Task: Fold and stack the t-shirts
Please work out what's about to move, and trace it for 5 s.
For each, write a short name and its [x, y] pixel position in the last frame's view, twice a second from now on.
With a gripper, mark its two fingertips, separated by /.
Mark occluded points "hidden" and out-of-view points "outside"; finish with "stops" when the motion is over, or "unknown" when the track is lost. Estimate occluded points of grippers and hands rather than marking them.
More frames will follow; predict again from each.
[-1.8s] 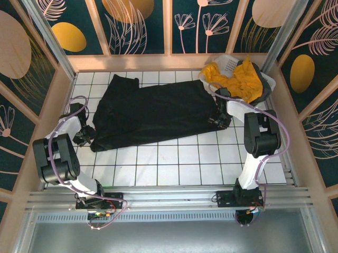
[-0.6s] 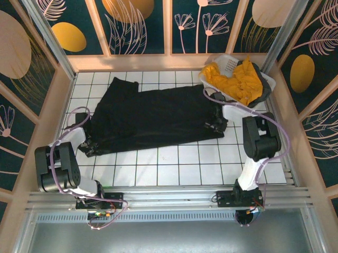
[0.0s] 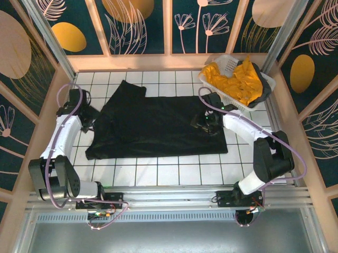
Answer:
black t-shirt: [154, 124] [154, 124] [154, 124] [154, 124] [154, 124] [154, 124] [151, 128] [147, 134] stops
robot's left gripper: [87, 127]/[95, 117] [120, 140]/[125, 131] [121, 140]/[124, 136] [129, 127]/[129, 126] [139, 120]/[140, 119] [126, 113]/[129, 111] [114, 132]/[114, 132] [100, 143]/[100, 143] [92, 104]/[93, 101] [106, 88]/[110, 85] [107, 94]/[114, 90]
robot's right gripper: [195, 125]/[205, 129] [171, 113]/[180, 117] [171, 113]/[180, 117] [173, 112]/[182, 116] [177, 115]/[186, 120] [186, 124]/[195, 129] [205, 132]/[208, 134] [201, 147]/[206, 149] [200, 116]/[209, 120] [198, 107]/[207, 111] [199, 110]/[208, 114]

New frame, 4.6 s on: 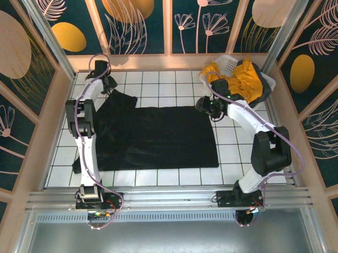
white laundry basket: [238, 83] [238, 83] [238, 83] [238, 83] [238, 83] [238, 83] [243, 82] stops
yellow t-shirt: [236, 81] [236, 81] [236, 81] [236, 81] [236, 81] [237, 81] [241, 80] [244, 80] stops
dark grey t-shirt: [257, 84] [257, 84] [257, 84] [257, 84] [257, 84] [258, 84] [262, 82] [265, 81] stops
robot's left gripper: [106, 89]/[111, 85] [108, 94]/[114, 90] [110, 94]/[116, 91] [115, 95]/[115, 95] [113, 90]/[113, 90] stops
robot's right gripper: [199, 107]/[207, 112] [199, 110]/[208, 114] [199, 112]/[207, 117] [204, 107]/[211, 110] [204, 103]/[210, 105] [203, 102]/[209, 104] [217, 95]/[222, 98] [210, 93]/[217, 96] [200, 101]/[207, 105] [202, 103]/[208, 107] [205, 105]/[205, 105]

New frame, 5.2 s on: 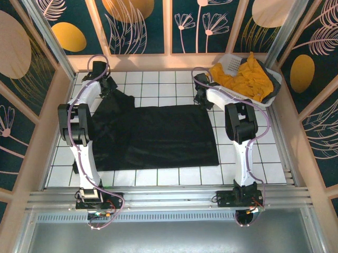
black t-shirt: [146, 134] [147, 139] [147, 144] [148, 148] [148, 149] [148, 149] [148, 149] [148, 149] [149, 149] [151, 144] [154, 137]
robot's left gripper: [110, 90]/[111, 90] [107, 93]/[107, 93] [90, 122]/[90, 122] [86, 146]/[86, 146] [85, 153]/[85, 152] [86, 150]/[88, 144] [125, 127]/[127, 125] [157, 140]/[159, 138] [156, 151]/[156, 151] [152, 157]/[153, 157] [151, 133]/[153, 132]
robot's right gripper: [205, 103]/[205, 103] [207, 103]/[208, 103] [212, 117]/[212, 117] [212, 132]/[212, 132] [211, 136]/[214, 138] [209, 132]/[212, 134] [200, 142]/[202, 142] [202, 147]/[204, 147] [204, 146]/[206, 147] [203, 137]/[206, 138] [191, 137]/[195, 138]

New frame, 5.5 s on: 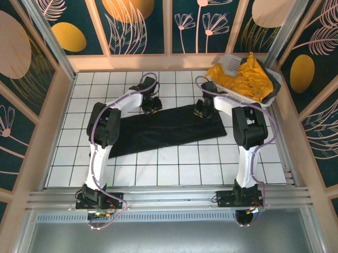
robot's left gripper: [156, 110]/[159, 109] [115, 106]/[119, 103] [125, 126]/[130, 124] [134, 127]/[134, 127] [139, 135]/[139, 135] [145, 143]/[150, 139] [118, 134]/[124, 130] [101, 138]/[105, 135] [101, 133]/[102, 131] [120, 160]/[123, 156] [128, 160]/[128, 160]
robot's right gripper: [197, 114]/[200, 115] [190, 105]/[195, 107] [182, 116]/[188, 118] [182, 116]/[188, 118] [182, 116]/[188, 118] [183, 119]/[188, 121] stops

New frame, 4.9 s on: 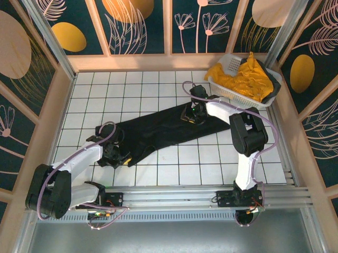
robot's left gripper: [128, 160]/[128, 160] [133, 153]/[133, 153] [142, 158]/[142, 158] [132, 166]/[142, 160] [118, 154]/[123, 150] [121, 153]/[125, 150] [123, 151]/[123, 151] [119, 144]/[119, 144] [116, 136]/[116, 136] [112, 128]/[112, 128] [111, 129]/[111, 129]

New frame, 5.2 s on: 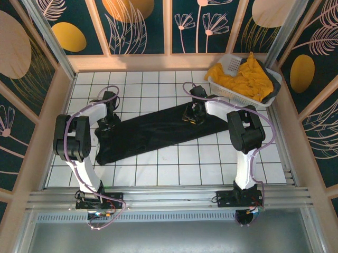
black t-shirt: [159, 130] [161, 125] [163, 120] [165, 122] [166, 124] [166, 125] [165, 125] [165, 124] [165, 116] [164, 107] [164, 103]
robot's left gripper: [109, 129]/[112, 128] [116, 124]/[119, 122] [126, 125]/[127, 124] [150, 90]/[151, 88] [167, 88]/[171, 83] [151, 124]/[158, 120] [141, 175]/[149, 171] [147, 177]/[149, 176] [151, 152]/[151, 152] [150, 120]/[150, 120] [145, 109]/[152, 103]
robot's right gripper: [186, 119]/[191, 121] [195, 111]/[201, 113] [206, 111]/[211, 112] [190, 152]/[195, 153] [171, 153]/[179, 156] [190, 166]/[199, 168] [190, 171]/[190, 171] [187, 174]/[187, 174] [184, 150]/[184, 150] [182, 119]/[182, 119] [179, 107]/[187, 111]

